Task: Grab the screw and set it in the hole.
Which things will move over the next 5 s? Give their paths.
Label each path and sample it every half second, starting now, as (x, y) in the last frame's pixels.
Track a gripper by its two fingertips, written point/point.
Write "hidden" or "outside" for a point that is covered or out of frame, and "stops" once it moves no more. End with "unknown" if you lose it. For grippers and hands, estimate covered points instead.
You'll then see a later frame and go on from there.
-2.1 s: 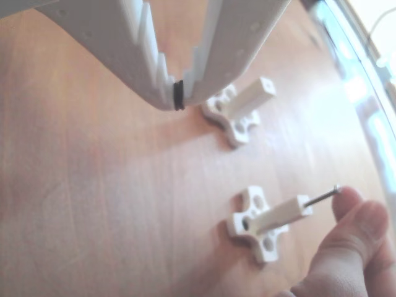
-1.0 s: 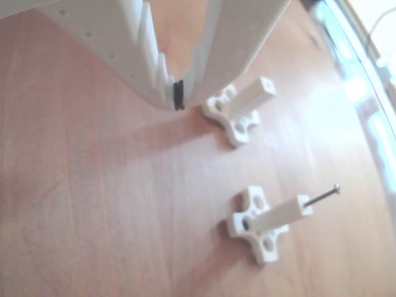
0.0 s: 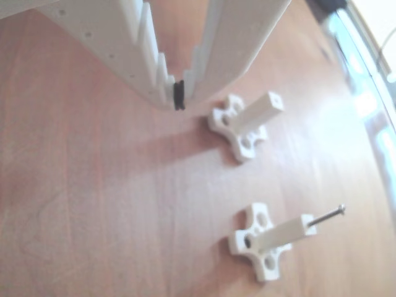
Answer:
silver screw: (327, 217) (327, 217) (329, 207) (306, 209) (289, 209) (267, 187) (215, 149) (220, 143) (215, 135) (211, 124) (206, 121)
white gripper: (177, 107)/(183, 106) (177, 107)/(182, 106) (176, 107)/(182, 106) (176, 108)/(182, 107) (176, 110)/(182, 109) (176, 111)/(182, 110) (176, 110)/(184, 109) (177, 109)/(212, 110) (178, 109)/(233, 111) (178, 109)/(240, 110) (178, 108)/(240, 110)

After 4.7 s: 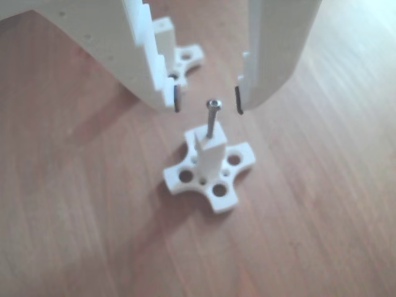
silver screw: (212, 119) (201, 122) (201, 121) (199, 116) (195, 118) (194, 115) (196, 111) (193, 111) (186, 113) (185, 112) (183, 110)
white gripper: (178, 108)/(240, 110) (178, 108)/(240, 110) (178, 108)/(240, 110) (178, 108)/(240, 110) (178, 109)/(240, 111) (178, 108)/(240, 110) (178, 108)/(236, 110) (178, 108)/(226, 110) (178, 109)/(212, 110) (177, 109)/(196, 109) (177, 108)/(191, 108)

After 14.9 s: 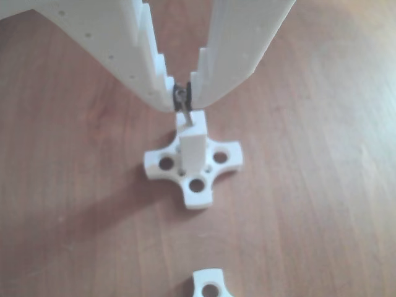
silver screw: (185, 109) (185, 109) (185, 109) (184, 110) (184, 110) (188, 109) (196, 108) (202, 101) (202, 85) hidden hidden
white gripper: (177, 108)/(191, 107) (177, 108)/(191, 107) (177, 108)/(191, 107) (177, 108)/(191, 107) (177, 107)/(192, 107) (177, 107)/(199, 107) (178, 107)/(210, 108) (177, 107)/(222, 108) (177, 107)/(234, 109) (177, 107)/(229, 109) (178, 107)/(219, 108)

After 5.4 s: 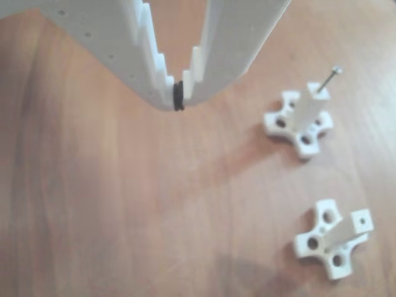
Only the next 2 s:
silver screw: (329, 79) (349, 60) (320, 84) (302, 88) (284, 93)

